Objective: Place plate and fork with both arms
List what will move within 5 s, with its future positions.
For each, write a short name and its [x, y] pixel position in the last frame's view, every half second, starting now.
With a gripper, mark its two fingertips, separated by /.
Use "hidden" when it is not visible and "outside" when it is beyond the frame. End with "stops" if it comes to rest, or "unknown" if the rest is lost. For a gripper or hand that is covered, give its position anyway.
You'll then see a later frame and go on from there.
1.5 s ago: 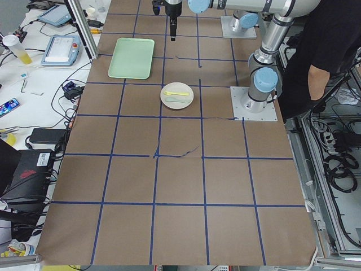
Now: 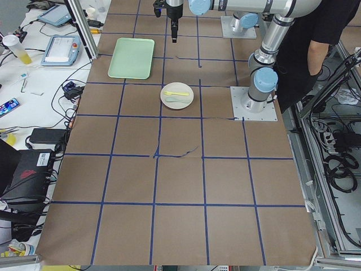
white round plate: [177, 95] [177, 95] [177, 95] [177, 95] [177, 95] [177, 95] [177, 95] [177, 95] [176, 96] [171, 94] [166, 89]
robot's left gripper: [174, 43]/[174, 32] [174, 43]/[174, 32] [174, 46]/[174, 36] [170, 73]/[170, 61] [173, 102]/[173, 90] [178, 113]/[177, 102] [179, 113]/[179, 106] [179, 111]/[179, 109] [178, 110]/[178, 110] [174, 108]/[174, 108] [167, 100]/[167, 99]

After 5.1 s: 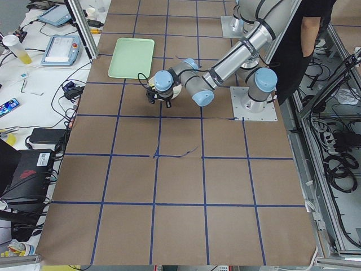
white round plate: [165, 88] [150, 75] [134, 62] [131, 57] stops
robot's left gripper: [165, 98]/[165, 98] [150, 82]/[150, 81] [137, 72]/[136, 72] [128, 65]/[128, 65] [129, 64]/[129, 63] [130, 63]/[130, 63] [131, 64]/[131, 63] [131, 65]/[131, 63] [131, 68]/[131, 57] [140, 75]/[140, 63] [152, 67]/[153, 55]

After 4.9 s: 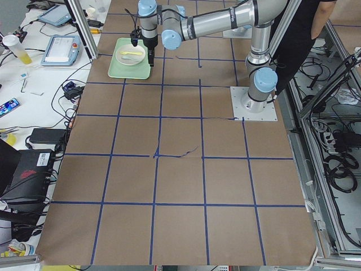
robot's left gripper: [151, 68]/[151, 57] [162, 50]/[162, 38] [168, 47]/[169, 36] [170, 49]/[170, 38] [170, 50]/[171, 39] [171, 51]/[171, 39] [172, 52]/[173, 41] stops
robot's right gripper: outside outside outside outside [156, 17]/[158, 9] [143, 39]/[145, 31] [134, 46]/[135, 38] [134, 52]/[135, 44] [137, 56]/[137, 49] [137, 56]/[137, 51] [137, 55]/[137, 53]

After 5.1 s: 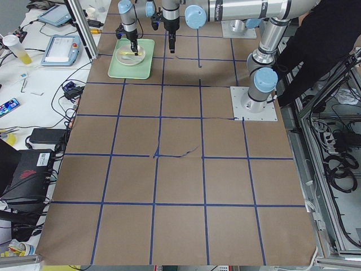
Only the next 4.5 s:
yellow plastic fork: [131, 53] [131, 49] [132, 46] [133, 45] [135, 44] stops
robot's right gripper: [137, 55]/[137, 53] [137, 53]/[137, 51] [140, 46]/[140, 45] [141, 42]/[141, 40] [142, 45]/[142, 43] [141, 40]/[142, 33] [158, 25]/[159, 17] [175, 20]/[175, 12] [175, 9]/[176, 1] outside

